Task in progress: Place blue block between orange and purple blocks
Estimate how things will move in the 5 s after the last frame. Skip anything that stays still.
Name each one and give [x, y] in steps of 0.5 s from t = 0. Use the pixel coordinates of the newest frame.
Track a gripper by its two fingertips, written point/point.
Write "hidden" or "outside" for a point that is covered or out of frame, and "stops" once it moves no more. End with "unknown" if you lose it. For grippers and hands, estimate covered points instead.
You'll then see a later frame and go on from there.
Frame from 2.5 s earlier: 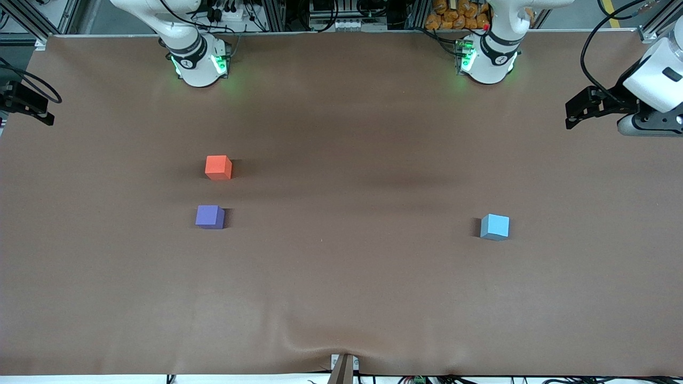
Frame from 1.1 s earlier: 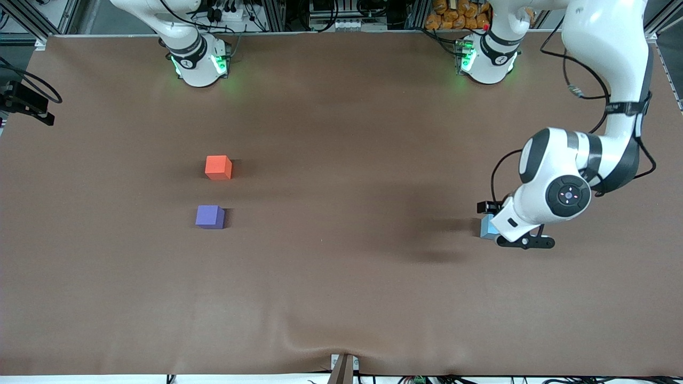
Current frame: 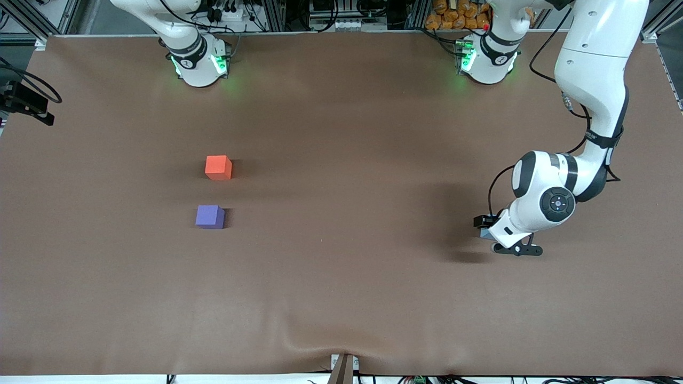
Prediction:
light blue block: [494, 227] [491, 230] [431, 205] [383, 195] [336, 186] [312, 181] stops
robot's left gripper: [480, 226]/[508, 227] [481, 229]/[500, 231] [426, 201]/[444, 201] [326, 164]/[344, 162] [306, 174]/[324, 173] [303, 180]/[335, 178] [405, 186]/[443, 185] [513, 179]/[554, 184] [528, 145]/[570, 150] [567, 129]/[613, 134] [556, 121]/[602, 124]
robot's right gripper: [2, 124]/[51, 121] [2, 123]/[51, 121] [2, 123]/[51, 121] [2, 123]/[51, 121] [2, 123]/[51, 121] [2, 123]/[51, 121] [3, 123]/[51, 121] [7, 127]/[55, 125] [15, 135]/[62, 132] [58, 151]/[101, 145] [145, 164]/[184, 161]

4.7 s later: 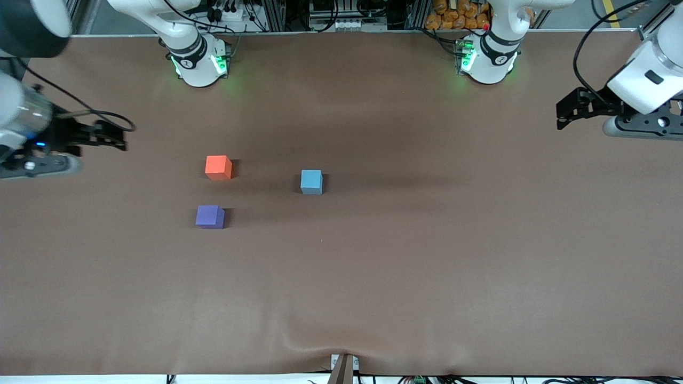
light blue block: [312, 181] [312, 181] [312, 181] [312, 181] [312, 181] [312, 181] [309, 184] [265, 188] [220, 191] [204, 193] [207, 192]
robot's left gripper: [560, 126]/[606, 129] [554, 122]/[599, 125] [561, 126]/[606, 127] [570, 128]/[615, 129] [577, 131]/[622, 132] stops
robot's right gripper: [84, 152]/[125, 146] [176, 171]/[213, 167] [250, 185]/[283, 183] [280, 185]/[310, 185] [293, 180]/[321, 181] [301, 181]/[326, 183] [302, 183]/[319, 184] [240, 200]/[257, 202] [192, 195]/[209, 196] [194, 192]/[210, 193] [198, 191]/[214, 192]

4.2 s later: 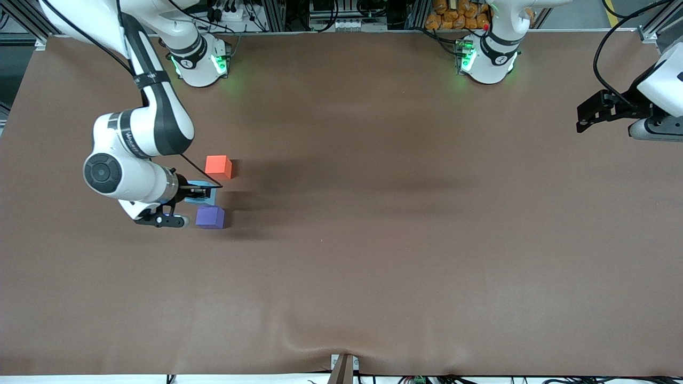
robot's right gripper: [189, 193]/[206, 194] [197, 192]/[212, 192] [199, 193]/[214, 193] [201, 193]/[216, 193] [201, 192]/[216, 192] [202, 192]/[217, 192] [201, 192]/[219, 192] [193, 190]/[220, 190] [142, 188]/[174, 190] [66, 180]/[103, 181] [34, 164]/[75, 165]

